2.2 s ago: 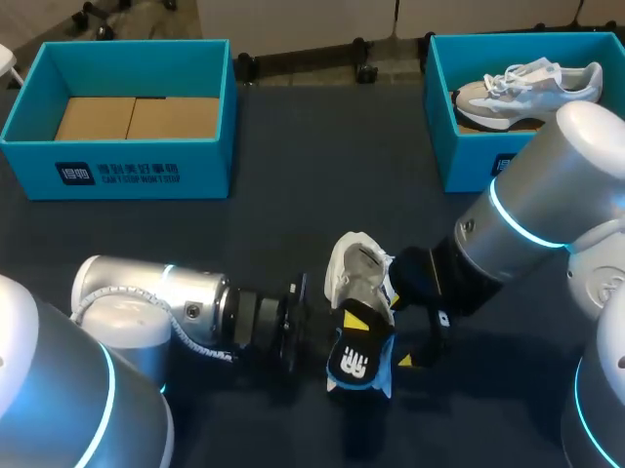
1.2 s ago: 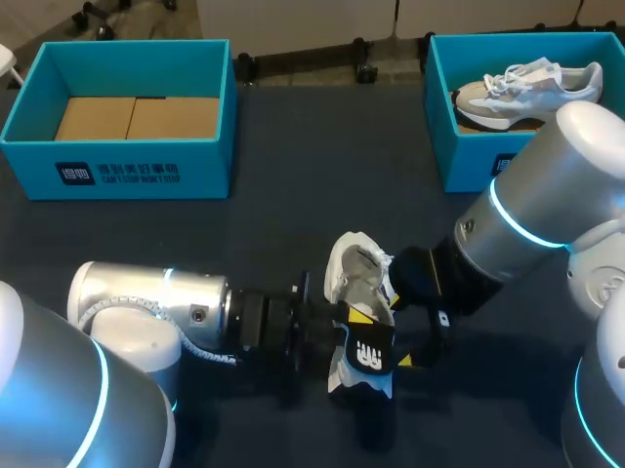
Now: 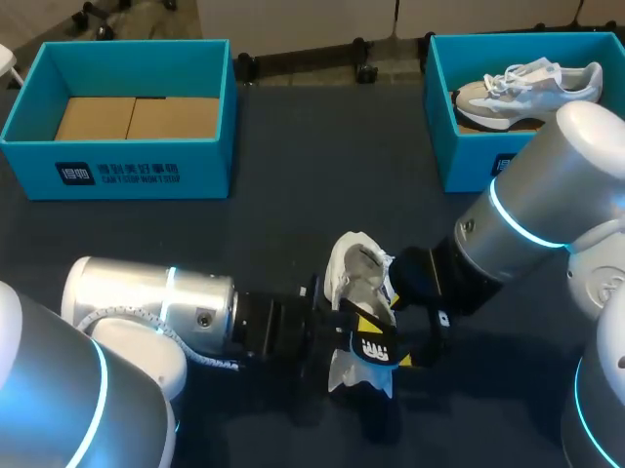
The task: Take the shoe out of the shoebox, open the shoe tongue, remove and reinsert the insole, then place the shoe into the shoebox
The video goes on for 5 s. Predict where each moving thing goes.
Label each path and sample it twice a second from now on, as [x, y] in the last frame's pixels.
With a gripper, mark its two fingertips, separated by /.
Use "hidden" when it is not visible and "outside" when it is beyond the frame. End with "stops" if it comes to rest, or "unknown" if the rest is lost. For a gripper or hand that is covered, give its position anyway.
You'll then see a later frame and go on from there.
black and blue insole: [371, 333] [365, 326] [366, 320] [367, 319] [367, 318] [368, 317] [368, 315] [368, 314] [367, 314] [363, 312] [362, 312]
robot's left gripper: [379, 334]/[378, 338] [371, 330]/[371, 334] [372, 322]/[372, 326] [377, 320]/[375, 333] [373, 332]/[372, 337] [372, 331]/[372, 334] [374, 326]/[373, 329] [377, 324]/[375, 336] [376, 334]/[375, 337] [368, 324]/[367, 327] [375, 318]/[372, 338]

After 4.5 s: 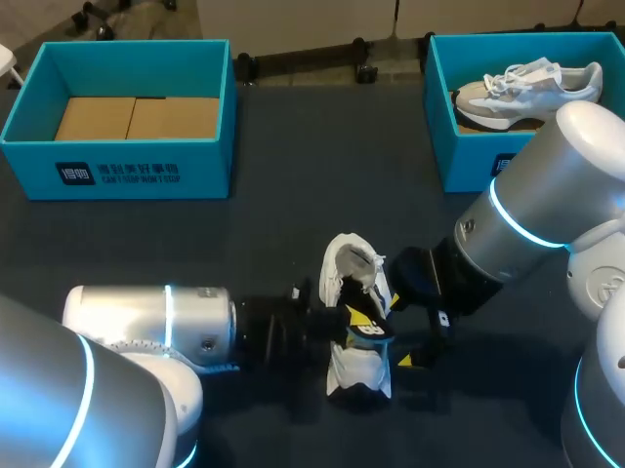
robot's left gripper: [368, 324]/[367, 327] [375, 318]/[372, 338] [371, 330]/[369, 340] [367, 329]/[366, 332] [373, 324]/[373, 329] [369, 317]/[367, 337] [366, 332]/[365, 335] [371, 329]/[370, 332] [372, 321]/[370, 333] [361, 326]/[359, 335] [362, 330]/[362, 333]

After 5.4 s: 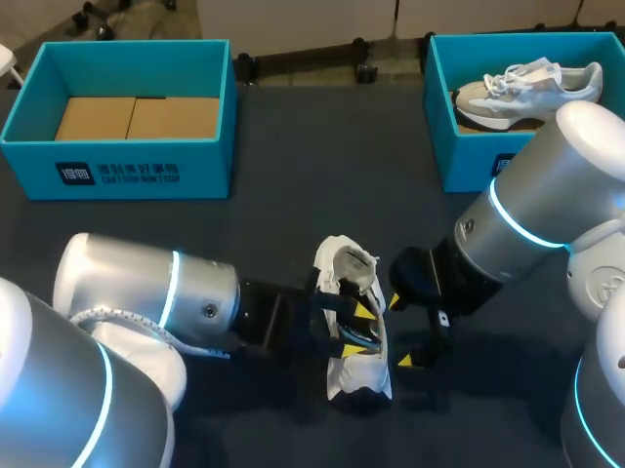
robot's left gripper: [371, 320]/[364, 345] [359, 319]/[349, 345] [351, 312]/[342, 327] [343, 301]/[342, 302] [343, 297]/[342, 297] [346, 299]/[345, 299] [347, 315]/[346, 315] [342, 333]/[341, 333] [349, 341]/[348, 341] [350, 336]/[349, 336] [343, 343]/[342, 342]
robot's right gripper: [405, 364]/[396, 313] [414, 351]/[404, 302] [472, 323]/[460, 276] [513, 309]/[491, 263] [522, 305]/[503, 258] [542, 311]/[523, 262] stops

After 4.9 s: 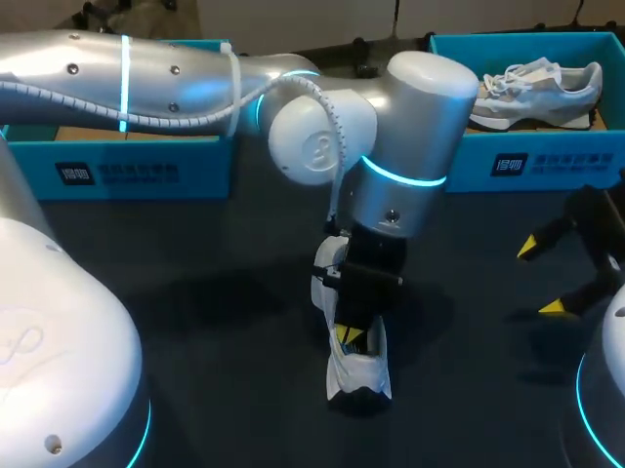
robot's left gripper: [344, 339]/[342, 339] [341, 350]/[340, 350] [348, 361]/[347, 361] [355, 352]/[354, 352] [352, 363]/[351, 363] [357, 352]/[356, 352] [349, 365]/[348, 365] [359, 358]/[358, 358] [359, 358]/[358, 358] [356, 354]/[355, 354] [363, 337]/[362, 337]

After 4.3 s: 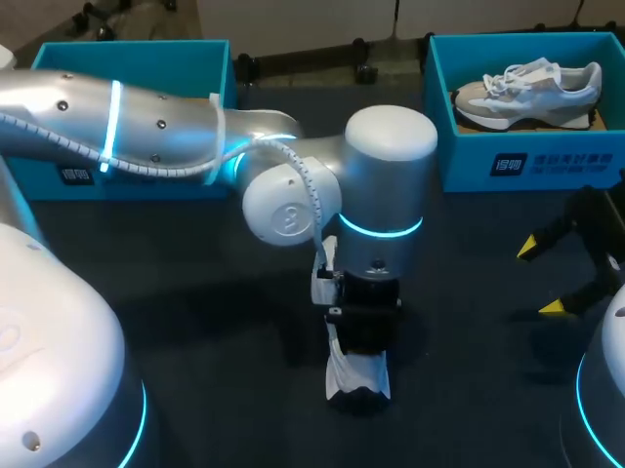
robot's left gripper: [357, 358]/[356, 358] [358, 345]/[357, 345] [364, 329]/[363, 329] [354, 327]/[353, 327] [367, 318]/[335, 320] [381, 303]/[327, 307] [376, 274]/[322, 281] [373, 235]/[318, 244] [362, 224]/[330, 228] [362, 250]/[342, 252] [356, 278]/[342, 278]

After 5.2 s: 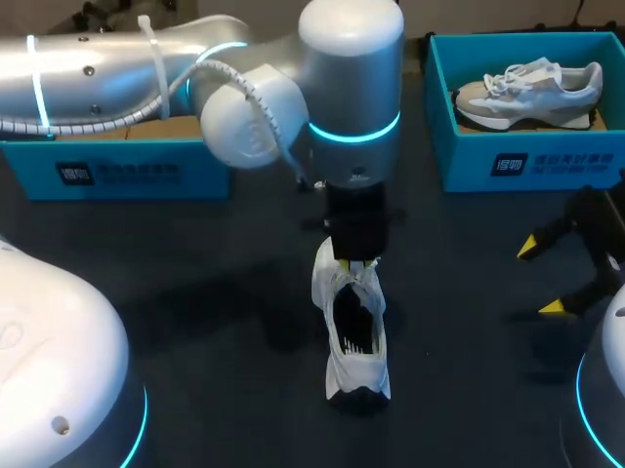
robot's left gripper: [362, 265]/[349, 266] [363, 286]/[354, 286] [358, 298]/[348, 299] [357, 314]/[346, 314] [367, 286]/[340, 291] [372, 264]/[320, 288] [372, 269]/[323, 298] [368, 280]/[342, 324] [360, 279]/[346, 326] [362, 304]/[356, 354] [364, 335]/[363, 385]

